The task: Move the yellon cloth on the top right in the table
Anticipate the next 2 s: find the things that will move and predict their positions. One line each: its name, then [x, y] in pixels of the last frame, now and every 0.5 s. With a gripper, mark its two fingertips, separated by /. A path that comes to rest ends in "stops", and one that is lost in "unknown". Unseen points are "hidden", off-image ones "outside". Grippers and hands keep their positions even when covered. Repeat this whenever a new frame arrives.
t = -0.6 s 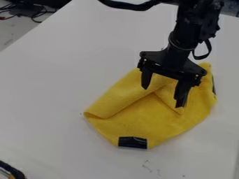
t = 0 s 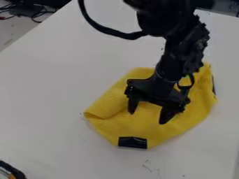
yellow cloth with black tape: [154, 105] [154, 105] [154, 105] [132, 127] [118, 144]
black robot gripper: [131, 114]/[161, 124] [125, 122]/[153, 128] [125, 125]/[152, 127] [98, 150]/[129, 153] [84, 166]/[118, 170]

